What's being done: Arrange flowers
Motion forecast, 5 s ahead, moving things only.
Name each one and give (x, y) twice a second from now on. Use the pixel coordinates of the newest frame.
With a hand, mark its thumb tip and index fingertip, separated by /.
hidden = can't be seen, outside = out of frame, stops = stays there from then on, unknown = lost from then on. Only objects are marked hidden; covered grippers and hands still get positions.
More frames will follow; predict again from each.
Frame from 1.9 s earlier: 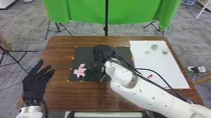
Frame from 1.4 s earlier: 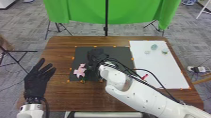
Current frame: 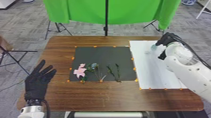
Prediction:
white daisy head: (147, 52) hidden hidden hidden (118, 52) (98, 68) (99, 68) (101, 68) (103, 70) stops
left hand: (55, 70)/(52, 66) (56, 69)/(52, 66) (56, 69)/(53, 65) (56, 69)/(52, 65) (56, 68)/(52, 64) (56, 68)/(53, 64) (57, 68)/(53, 64) (57, 68)/(53, 64) (57, 68)/(54, 65) (58, 68)/(55, 64) (58, 67)/(55, 63)
right hand: (160, 48)/(156, 45) (146, 54)/(141, 53) (149, 54)/(147, 53) (136, 51)/(133, 50) (120, 52)/(117, 51) (99, 68)/(96, 67) (101, 68)/(98, 66) (103, 68)/(99, 66) (108, 63)/(101, 61) (131, 52)/(125, 49) (161, 47)/(157, 45)

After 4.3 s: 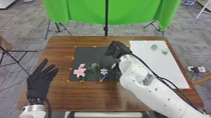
pale blue rose head: (165, 51) hidden hidden hidden (143, 47) (119, 56) (112, 61) stops
left hand: (58, 69)/(54, 65) (59, 67)/(55, 63) (58, 67)/(55, 63) (58, 67)/(54, 63) (57, 68)/(54, 64) (58, 67)/(55, 63) (58, 67)/(55, 63) (58, 67)/(55, 63) (59, 66)/(55, 62) stops
right hand: (112, 57)/(106, 54) (159, 44)/(154, 41) (165, 51)/(161, 50) (165, 53)/(162, 52) (149, 49)/(146, 47) (121, 56)/(118, 55) (114, 60)/(111, 59) (115, 61)/(110, 59) (127, 58)/(122, 56) (141, 55)/(137, 53) (154, 52)/(151, 51)

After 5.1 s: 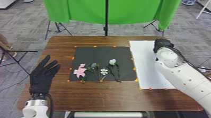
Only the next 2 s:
round teal flower head: (155, 49) (136, 57) (124, 65) (121, 65) (120, 62)
right hand: (157, 51)/(154, 50) (138, 58)/(135, 57) (125, 66)/(122, 65) (125, 66)/(120, 64) (143, 57)/(138, 49)

